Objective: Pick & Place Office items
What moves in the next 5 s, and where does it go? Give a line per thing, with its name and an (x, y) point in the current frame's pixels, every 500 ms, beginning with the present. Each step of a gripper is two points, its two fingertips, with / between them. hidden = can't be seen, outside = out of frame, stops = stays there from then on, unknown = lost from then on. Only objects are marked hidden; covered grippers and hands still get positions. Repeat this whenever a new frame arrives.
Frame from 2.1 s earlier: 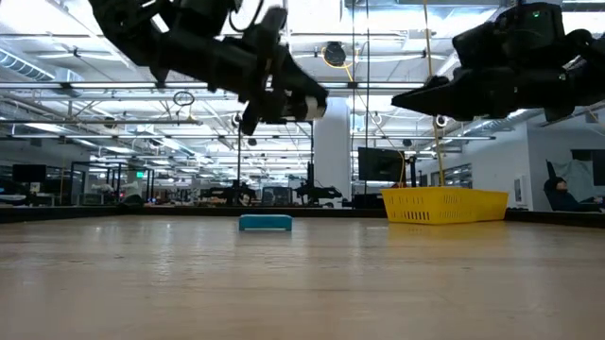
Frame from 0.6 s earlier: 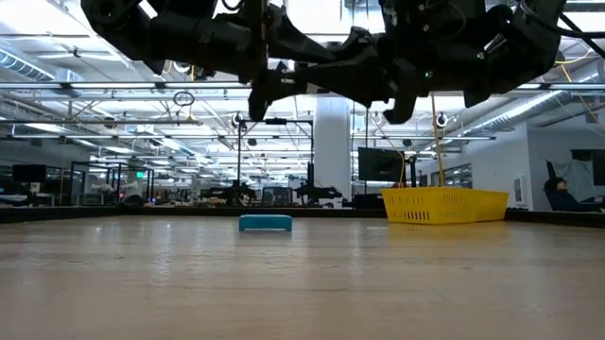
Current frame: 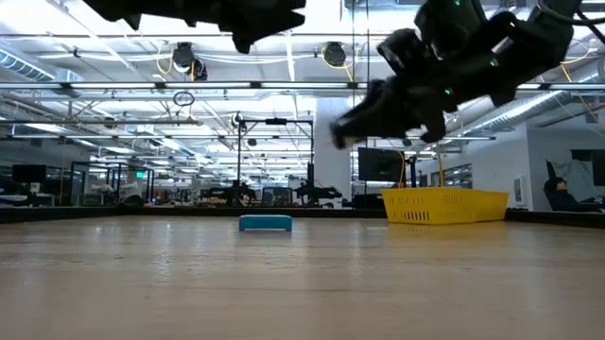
small black and white stapler: (349, 132) (418, 154) (437, 166) (447, 175) (439, 131) (437, 80) (444, 54) (436, 80) (428, 151) (451, 174) (458, 187)
robot's left gripper: (305, 19)/(306, 4) (272, 83)/(275, 72) (266, 99)/(270, 86) (266, 100)/(270, 88) (265, 104)/(269, 92) (265, 104)/(269, 92) (265, 105)/(269, 93) (264, 106)/(269, 94) (264, 107)/(269, 95) (264, 113)/(269, 101) (268, 128)/(273, 116)
robot's right gripper: (337, 128)/(333, 125) (407, 154)/(414, 153) (439, 176)/(448, 176) (444, 178)/(453, 178) (425, 104)/(416, 115) (430, 45)/(417, 56) (446, 14)/(429, 27) (438, 33)/(423, 46) (416, 156)/(422, 160) (443, 172)/(452, 171) (450, 177)/(463, 175)

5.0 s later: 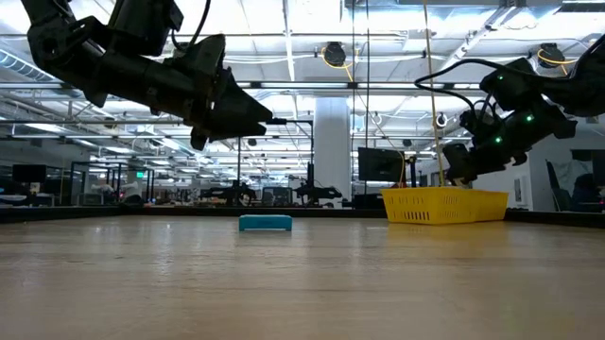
teal rectangular eraser: (266, 223) (266, 223) (266, 223) (266, 223) (266, 223) (275, 195) (302, 140) (327, 100) (335, 91) (339, 91) (346, 91)
robot's left gripper: (268, 128)/(273, 116) (268, 127)/(273, 116) (250, 160)/(257, 151) (256, 178)/(262, 176) (269, 227)/(275, 236) (275, 215)/(277, 224) (329, 102)/(330, 116) (339, 87)/(340, 100) (340, 87)/(341, 100) (336, 70)/(341, 87) (286, 67)/(268, 52)
robot's right gripper: (450, 177)/(463, 175) (426, 162)/(445, 163) (403, 128)/(412, 138) (402, 128)/(412, 138) (402, 129)/(412, 139) (398, 115)/(400, 134) (384, 96)/(380, 125) (346, 74)/(339, 109) (328, 76)/(324, 96) (330, 90)/(329, 95) (336, 88)/(334, 92)

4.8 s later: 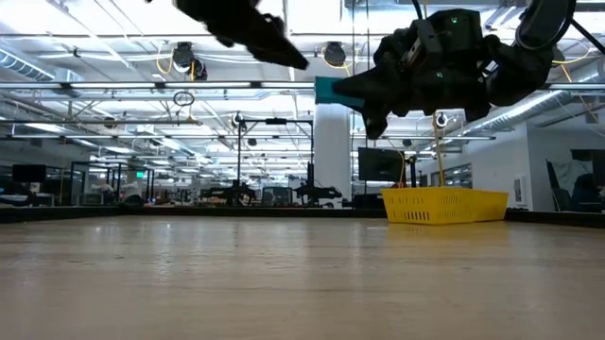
teal rectangular eraser: (340, 92) (358, 89) (398, 111) (430, 154) (433, 187) (431, 212) stops
robot's left gripper: (309, 65)/(292, 53) (229, 91)/(217, 76) (172, 87)/(157, 66) (156, 82)/(139, 61) (153, 102)/(135, 85) stops
robot's right gripper: (332, 88)/(331, 93) (350, 88)/(349, 91) (389, 97)/(389, 99) (433, 157)/(435, 157) (434, 172)/(438, 170) (421, 151)/(427, 151) (443, 104)/(442, 108) (465, 104)/(460, 110) (485, 106)/(475, 110) (481, 99)/(471, 103) (482, 109)/(472, 112)

